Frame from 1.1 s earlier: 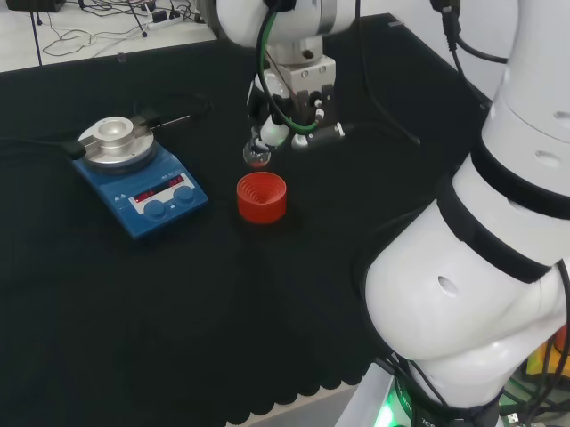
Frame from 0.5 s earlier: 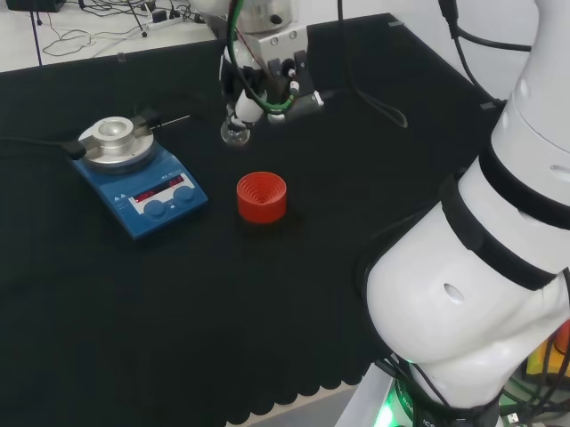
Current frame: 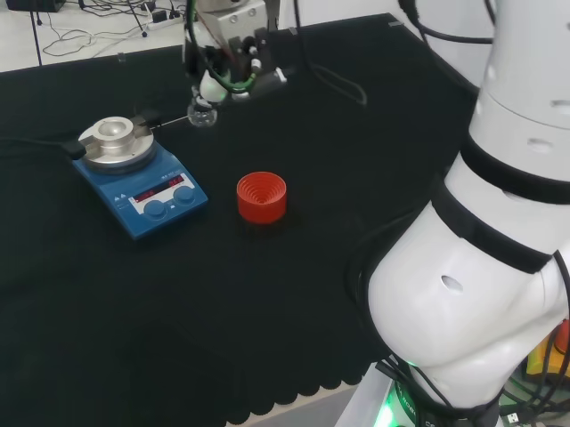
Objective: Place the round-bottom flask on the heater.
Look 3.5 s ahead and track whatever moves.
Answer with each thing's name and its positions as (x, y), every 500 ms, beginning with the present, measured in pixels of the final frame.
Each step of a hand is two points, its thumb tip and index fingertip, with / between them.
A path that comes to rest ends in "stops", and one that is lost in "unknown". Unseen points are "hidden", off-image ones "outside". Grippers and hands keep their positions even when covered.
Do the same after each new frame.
round-bottom glass flask: (202, 109) (165, 111) (129, 113) (112, 115) (108, 112) (110, 111) (113, 115) (113, 121)
robot hand: (210, 94)/(198, 86) (172, 96)/(159, 89) (135, 98)/(121, 91) (117, 100)/(104, 93) (113, 97)/(100, 90) (115, 96)/(102, 89) (119, 99)/(105, 92) (122, 103)/(107, 96)

